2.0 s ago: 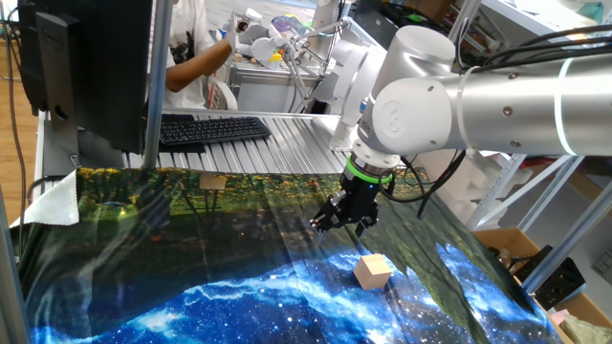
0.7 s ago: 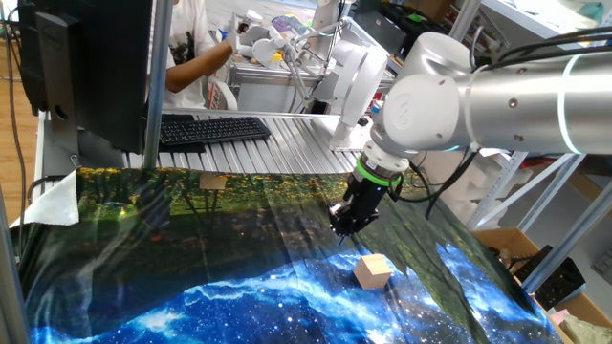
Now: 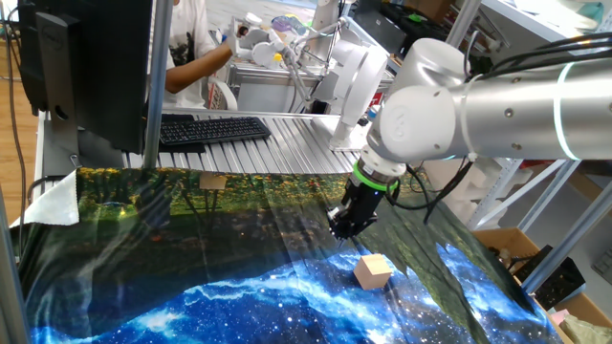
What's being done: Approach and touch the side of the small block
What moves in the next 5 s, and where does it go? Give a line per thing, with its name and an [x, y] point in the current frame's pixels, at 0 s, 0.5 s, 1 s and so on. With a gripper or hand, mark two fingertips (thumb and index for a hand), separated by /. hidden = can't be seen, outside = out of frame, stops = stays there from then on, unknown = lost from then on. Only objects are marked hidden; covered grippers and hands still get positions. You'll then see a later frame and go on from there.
operator's hand: [242, 33]/[248, 31] [244, 39]/[250, 36] [246, 47]/[251, 44] [248, 52]/[254, 50] [251, 57]/[257, 54] [254, 60]/[259, 57] stops
gripper: [335, 247]/[335, 247] [336, 254]/[336, 254] [338, 258]/[338, 258] [339, 262]/[339, 262] [342, 266]/[342, 266] [346, 269]/[346, 269] [349, 269]/[349, 269] stops

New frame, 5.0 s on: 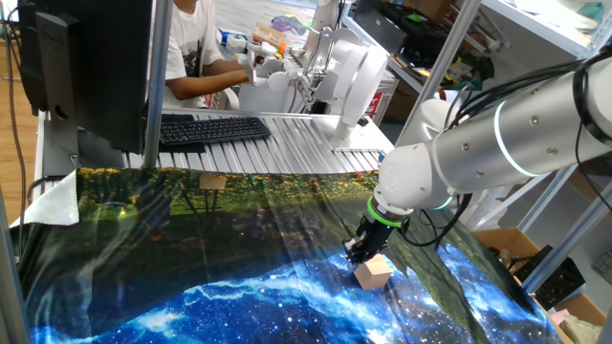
operator's hand: [257, 62]/[263, 59] [255, 60]/[261, 57] [249, 55]/[255, 52] [243, 50]/[249, 47] [235, 45]/[241, 42] stops

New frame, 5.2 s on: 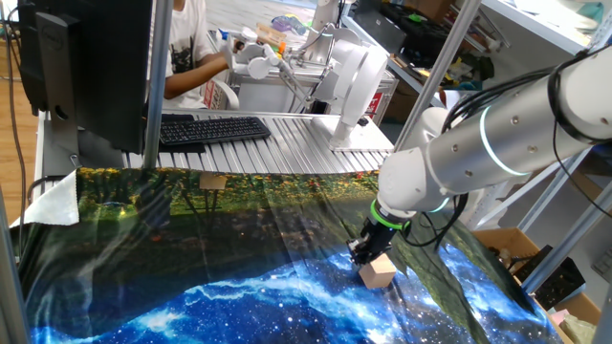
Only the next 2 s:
operator's hand: [237, 48]/[243, 45] [234, 46]/[240, 43] [230, 43]/[236, 40] [229, 39]/[235, 37] [232, 33]/[238, 30]
gripper: [355, 269]/[355, 269] [349, 268]/[349, 268] [345, 266]/[345, 266] [346, 264]/[346, 264] [351, 256]/[351, 256]

